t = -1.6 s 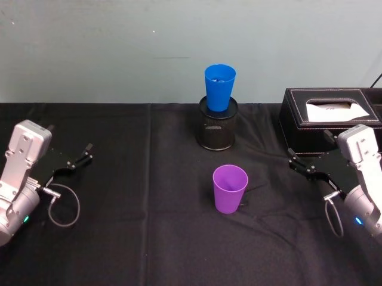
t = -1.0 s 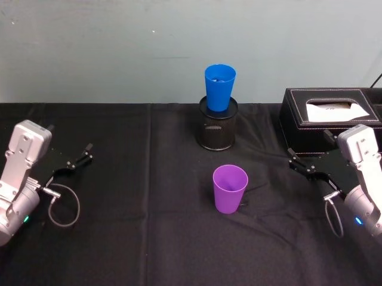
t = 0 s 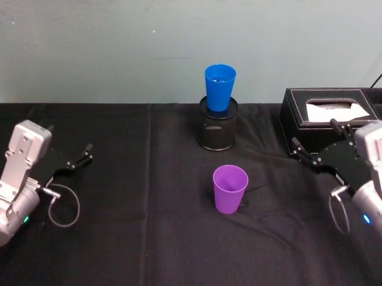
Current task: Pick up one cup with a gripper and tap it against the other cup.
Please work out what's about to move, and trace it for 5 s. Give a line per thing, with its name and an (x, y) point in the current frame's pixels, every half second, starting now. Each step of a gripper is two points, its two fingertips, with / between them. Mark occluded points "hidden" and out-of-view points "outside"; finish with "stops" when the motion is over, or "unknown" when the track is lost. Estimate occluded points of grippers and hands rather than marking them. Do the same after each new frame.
purple plastic cup: (229, 188) (229, 188) (229, 188) (229, 188) (229, 188) (230, 188) (228, 178) (228, 154) (230, 143) stops
robot's right gripper: (295, 141)/(331, 122) (272, 193)/(304, 172) (234, 208)/(263, 183) (218, 194)/(245, 172) (211, 191)/(239, 169) (215, 188)/(236, 171) (214, 177)/(234, 162) (214, 148)/(234, 133) (214, 139)/(235, 123) stops

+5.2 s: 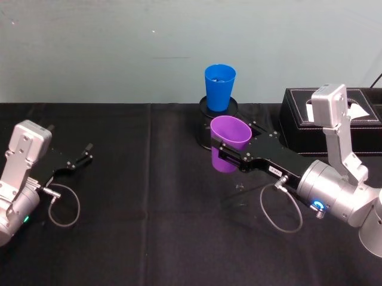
purple plastic cup: (230, 143) (230, 143) (230, 143) (230, 143) (227, 132) (225, 120) (222, 110) (222, 102) stops
blue plastic cup: (220, 86) (220, 86) (220, 86) (220, 86) (220, 86) (220, 86) (219, 84) (218, 79) stops
robot's right gripper: (214, 139)/(235, 124) (214, 139)/(235, 124) (214, 139)/(235, 124) (214, 139)/(235, 124) (211, 140)/(231, 125) (209, 118)/(228, 104) (209, 104)/(229, 93) (209, 94)/(229, 84) stops

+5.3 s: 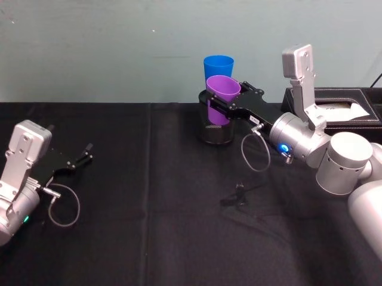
purple plastic cup: (222, 99) (222, 99) (222, 99) (222, 99) (222, 99) (222, 99) (220, 105) (218, 111) (220, 116) (220, 125) (222, 134)
blue plastic cup: (218, 78) (218, 78) (218, 78) (218, 78) (218, 78) (218, 78) (219, 82) (219, 86) stops
robot's right gripper: (209, 93)/(229, 83) (209, 93)/(229, 83) (209, 93)/(229, 83) (209, 93)/(229, 83) (209, 93)/(229, 83) (209, 93)/(229, 83) (208, 93)/(227, 83) (204, 105)/(224, 95) (206, 110)/(226, 99) (206, 120)/(226, 107) (208, 127)/(229, 113)

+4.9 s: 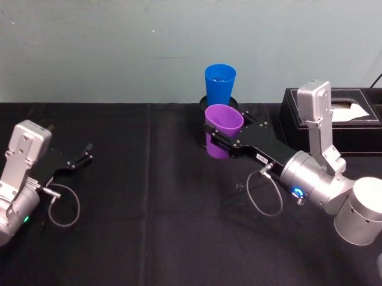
purple plastic cup: (223, 130) (221, 150) (221, 173) (218, 185) stops
robot's right gripper: (208, 125)/(229, 112) (206, 146)/(227, 131) (207, 170)/(227, 155) (204, 183)/(224, 168) (204, 184)/(224, 169) (201, 188)/(228, 167) (219, 160)/(251, 141) (261, 159)/(298, 151) (261, 165)/(297, 157) stops

